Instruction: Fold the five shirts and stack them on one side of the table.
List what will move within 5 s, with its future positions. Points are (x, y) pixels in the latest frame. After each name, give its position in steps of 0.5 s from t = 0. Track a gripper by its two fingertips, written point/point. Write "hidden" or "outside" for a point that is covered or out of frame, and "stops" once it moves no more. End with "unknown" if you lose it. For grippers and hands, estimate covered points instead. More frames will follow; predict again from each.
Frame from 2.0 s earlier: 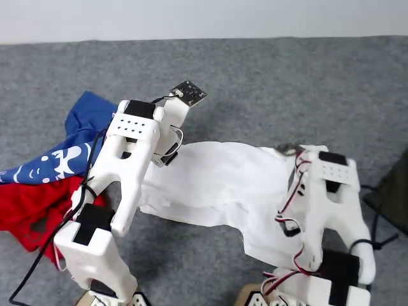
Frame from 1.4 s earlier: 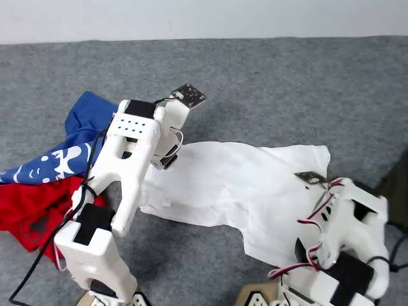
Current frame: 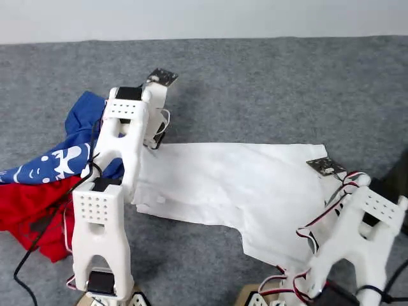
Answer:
left gripper: (150, 146)/(147, 143) (157, 126)/(145, 124) (179, 148)/(168, 143) (164, 201)/(154, 185) (156, 229)/(149, 204) (158, 232)/(148, 208) (162, 222)/(150, 204) (160, 217)/(152, 205) (160, 211)/(154, 201) (162, 205)/(156, 196) (160, 204)/(154, 196)
right gripper: (308, 249)/(315, 247) (308, 249)/(315, 247) (309, 256)/(315, 252) (312, 259)/(319, 256) stops

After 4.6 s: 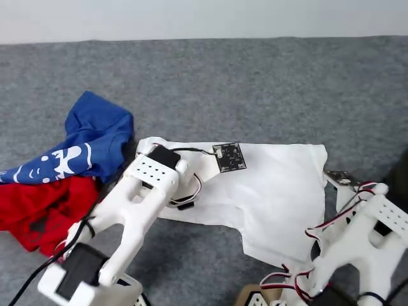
left gripper: (162, 204)/(157, 195) (159, 205)/(154, 196) (156, 212)/(149, 198) (160, 207)/(154, 195) (165, 202)/(159, 192) (169, 192)/(161, 183) (194, 202)/(188, 191) (235, 225)/(231, 213) (275, 249)/(273, 235) (290, 257)/(289, 239) (289, 259)/(289, 242)
right gripper: (312, 261)/(319, 258) (312, 261)/(319, 258) (312, 261)/(319, 258) (312, 261)/(319, 258) (312, 261)/(319, 258) (326, 257)/(332, 256) outside outside outside outside outside

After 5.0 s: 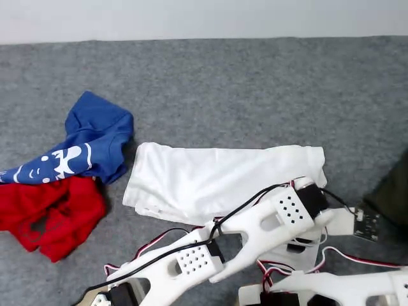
white shirt: (238, 196) (238, 196) (238, 195) (235, 192) (230, 186) (227, 182) stops
left gripper: (289, 259)/(289, 242) (286, 256)/(288, 242) (287, 247)/(288, 242) (282, 222)/(282, 219) (269, 190)/(269, 187) (269, 174)/(268, 171) (270, 166)/(266, 157) (244, 141)/(236, 131) (181, 118)/(169, 113) (111, 136)/(97, 134) (93, 169)/(80, 169)
right gripper: outside outside outside outside outside outside outside outside (329, 233)/(335, 231) (302, 231)/(309, 225) (280, 198)/(286, 192)

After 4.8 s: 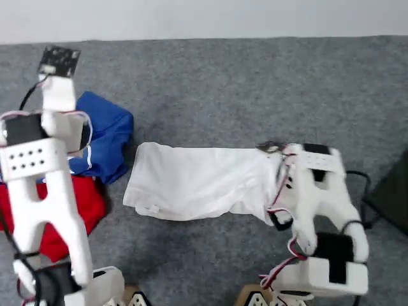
left gripper: (92, 160)/(78, 162) (95, 177)/(82, 177) (96, 178)/(83, 177) (96, 178)/(84, 177) (96, 180)/(84, 179) (97, 182)/(84, 181) (97, 182)/(84, 181) (97, 182)/(84, 181) (98, 184)/(86, 182) stops
right gripper: (283, 229)/(291, 221) (273, 167)/(277, 164) (257, 174)/(262, 169) (250, 191)/(257, 182) (247, 178)/(252, 173) (244, 154)/(249, 149) (252, 170)/(258, 163) (258, 202)/(267, 191) (258, 211)/(268, 198) (258, 217)/(266, 205) (252, 185)/(256, 182)

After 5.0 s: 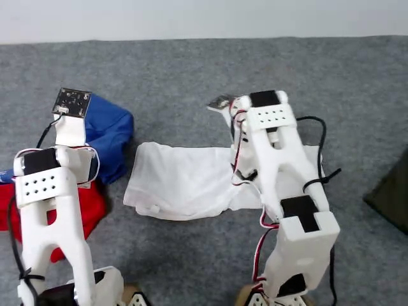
left gripper: (99, 185)/(87, 184) (99, 185)/(87, 184) (100, 186)/(87, 185) (100, 187)/(87, 185) (100, 187)/(88, 185) (103, 186)/(90, 185) (107, 185)/(94, 184) stops
right gripper: (252, 185)/(256, 182) (243, 171)/(246, 168) (257, 169)/(262, 165) (272, 167)/(277, 161) (275, 174)/(283, 165) (277, 160)/(281, 155) (280, 148)/(284, 145) (289, 158)/(293, 154) (290, 163)/(297, 156) (289, 179)/(300, 170) (292, 196)/(304, 184)

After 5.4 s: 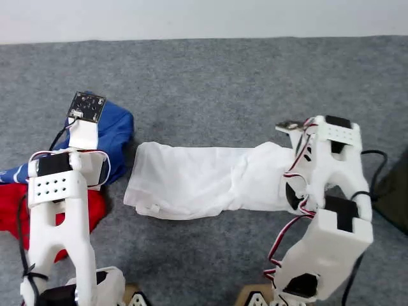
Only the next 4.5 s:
left gripper: (108, 189)/(96, 187) (108, 189)/(96, 187) (115, 188)/(102, 185) (112, 188)/(99, 186) (110, 188)/(97, 186) (110, 188)/(97, 186) (110, 189)/(97, 187) (108, 187)/(96, 185) (105, 178)/(92, 177) (124, 163)/(111, 161)
right gripper: (295, 210)/(307, 196) (296, 203)/(309, 191) (296, 176)/(304, 170) (273, 183)/(282, 173) (254, 189)/(265, 176) (255, 187)/(265, 175) (256, 185)/(266, 173) (261, 180)/(270, 169) (273, 163)/(280, 156) (301, 168)/(309, 161)

